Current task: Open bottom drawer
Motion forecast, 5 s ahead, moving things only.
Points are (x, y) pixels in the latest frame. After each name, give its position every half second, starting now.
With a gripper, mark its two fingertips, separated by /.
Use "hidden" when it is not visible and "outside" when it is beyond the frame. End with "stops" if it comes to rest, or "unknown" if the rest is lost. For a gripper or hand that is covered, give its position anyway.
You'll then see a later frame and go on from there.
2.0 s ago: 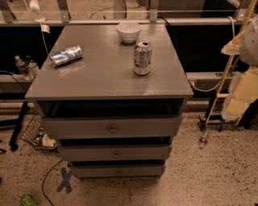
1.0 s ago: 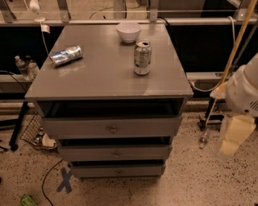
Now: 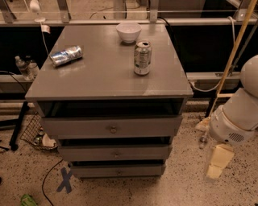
robot gripper: (196, 127)/(210, 180) (183, 142)/(191, 191) (171, 153)/(176, 198) (162, 160)/(167, 202) (158, 164)/(163, 204) (157, 167)/(160, 204) (149, 169)/(152, 204) (149, 168)/(152, 204) (150, 165)/(152, 202) (148, 167)/(151, 203) (146, 168)/(151, 204)

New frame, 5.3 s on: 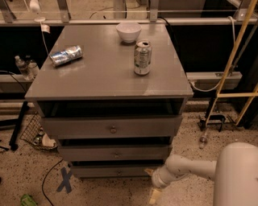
robot gripper: (144, 170)/(150, 204) (141, 170)/(147, 204) (139, 170)/(145, 204) (137, 169)/(143, 203) (136, 167)/(142, 201) (135, 165)/(140, 199) (134, 163)/(139, 197) (133, 161)/(138, 194) (132, 160)/(136, 192) (132, 159)/(133, 189) (131, 159)/(131, 188)

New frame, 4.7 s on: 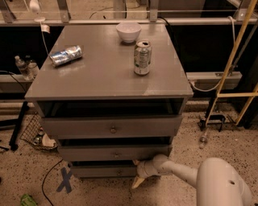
robot gripper: (131, 159)/(133, 188) (130, 159)/(131, 186) (128, 161)/(128, 179) (128, 165)/(128, 176) (129, 167)/(128, 178) stops

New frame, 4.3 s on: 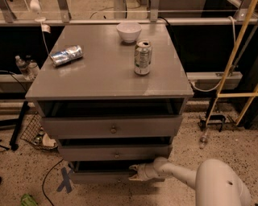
robot gripper: (129, 168)/(129, 179) (129, 168)/(129, 179) (129, 168)/(129, 179) (129, 168)/(129, 179) (129, 168)/(129, 179) (129, 168)/(129, 179) (129, 168)/(129, 179) (129, 168)/(129, 179) (129, 168)/(129, 179) (130, 167)/(130, 183) (130, 164)/(131, 188)

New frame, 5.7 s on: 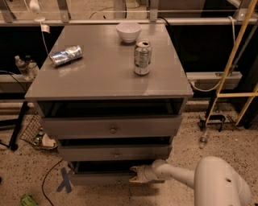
gray drawer: (117, 173) (117, 175) (117, 176) (117, 177) (117, 178) stops
robot gripper: (130, 169)/(129, 181) (130, 171)/(129, 183) (131, 173)/(130, 185) (131, 175)/(130, 187) (132, 178)/(131, 189) (132, 180)/(131, 191) (132, 180)/(131, 191) (132, 180)/(131, 191) (132, 180)/(131, 191) (133, 176)/(133, 198) (135, 169)/(135, 204)

